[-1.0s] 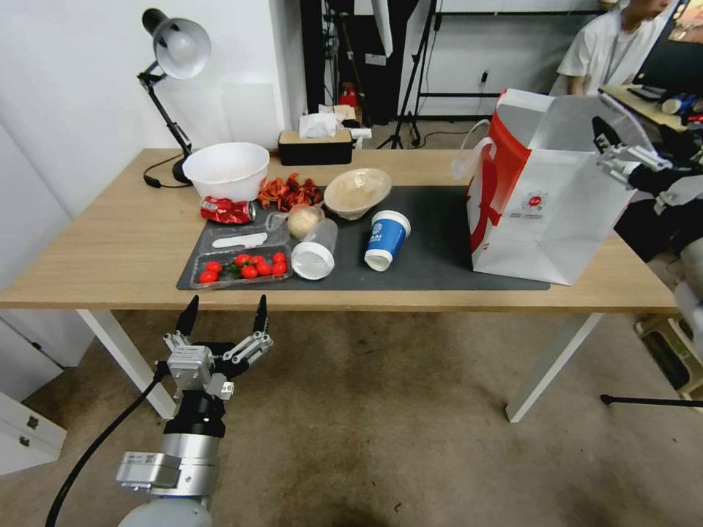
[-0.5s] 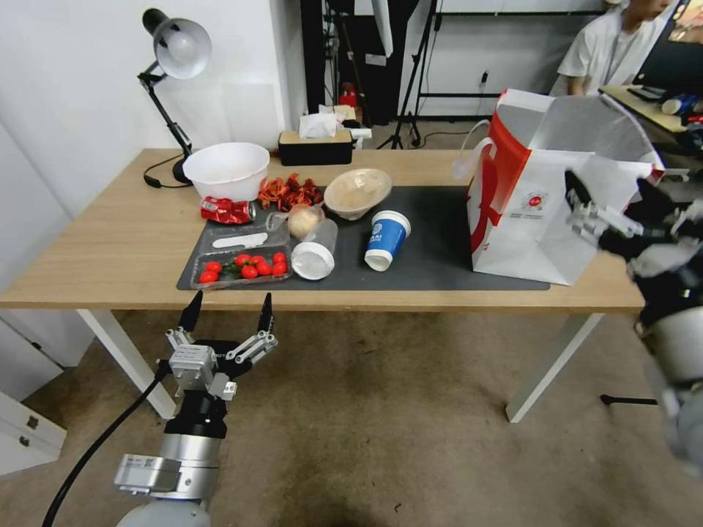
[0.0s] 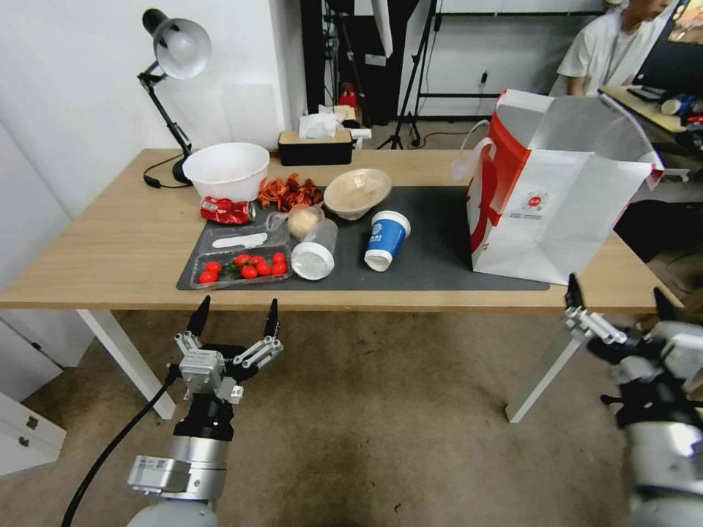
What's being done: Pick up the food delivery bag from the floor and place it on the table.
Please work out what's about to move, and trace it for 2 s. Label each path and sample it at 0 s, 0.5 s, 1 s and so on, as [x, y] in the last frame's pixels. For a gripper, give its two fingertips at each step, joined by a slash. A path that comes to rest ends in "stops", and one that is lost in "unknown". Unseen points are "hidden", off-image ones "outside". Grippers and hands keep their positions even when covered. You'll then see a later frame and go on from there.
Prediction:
robot's left gripper: [212, 297]/[276, 300] [217, 303]/[279, 306] [216, 309]/[277, 311] [211, 311]/[272, 311] [210, 311]/[271, 311]
robot's right gripper: [657, 287]/[575, 274] [612, 310]/[537, 294] [585, 311]/[511, 301] [575, 309]/[501, 305] [574, 309]/[500, 305]

